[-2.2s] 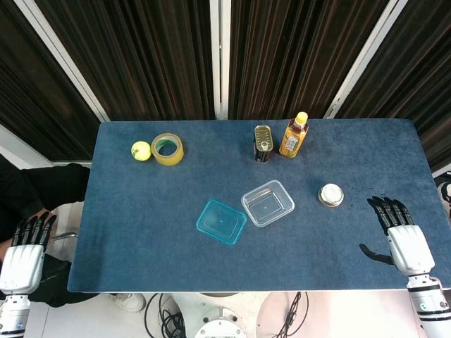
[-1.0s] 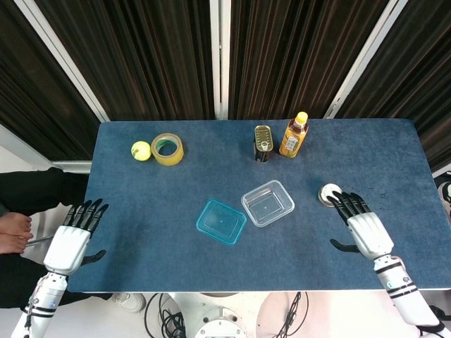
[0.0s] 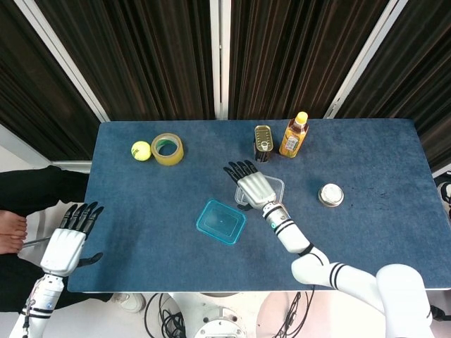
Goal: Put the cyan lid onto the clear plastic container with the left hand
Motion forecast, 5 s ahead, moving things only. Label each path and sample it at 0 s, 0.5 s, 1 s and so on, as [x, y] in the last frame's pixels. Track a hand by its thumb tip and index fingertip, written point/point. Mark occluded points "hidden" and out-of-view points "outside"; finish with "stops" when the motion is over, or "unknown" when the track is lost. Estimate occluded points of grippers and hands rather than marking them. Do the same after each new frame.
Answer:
cyan lid: [221, 222] [221, 222] [221, 222] [221, 222] [221, 222] [221, 222] [219, 218] [216, 213] [241, 198] [257, 195] [262, 193]
left robot hand: [102, 254]/[104, 207] [121, 252]/[134, 208] [165, 255]/[193, 218] [195, 250]/[226, 216] [208, 241]/[237, 208] [208, 240]/[236, 207] [205, 236]/[231, 201] [202, 230]/[226, 194] [228, 218]/[249, 177] [249, 213]/[268, 175] [258, 211]/[274, 174]
right robot hand: [237, 206]/[223, 167] [247, 204]/[234, 162] [319, 213]/[318, 165] [350, 224]/[356, 176] [355, 226]/[364, 178] [359, 227]/[368, 179] [361, 228]/[371, 180] [362, 230]/[373, 182] [364, 229]/[376, 182] [368, 228]/[381, 181] [370, 227]/[383, 180]

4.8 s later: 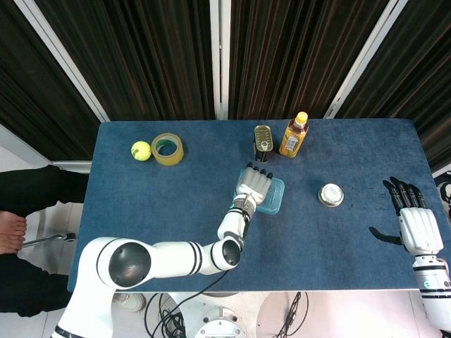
left robot hand: [256, 211]/[272, 173] [261, 213]/[277, 175] [259, 211]/[275, 174] [259, 211]/[274, 173] [259, 211]/[275, 173] [259, 211]/[275, 173] [260, 211]/[276, 173] [258, 218]/[283, 183] [257, 225]/[283, 196] [255, 223]/[279, 196] [253, 221]/[277, 191]

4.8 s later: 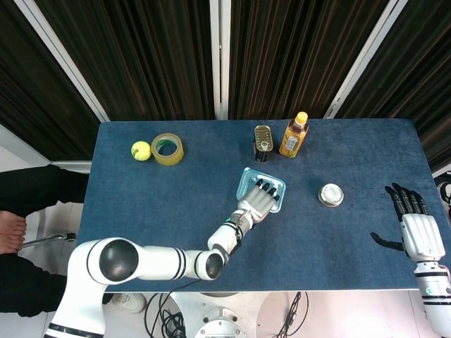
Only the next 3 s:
left robot hand: [255, 223]/[279, 196] [250, 218]/[273, 184] [239, 214]/[259, 179] [237, 215]/[259, 180] [222, 225]/[248, 191] [220, 228]/[246, 195] [219, 222]/[243, 185]

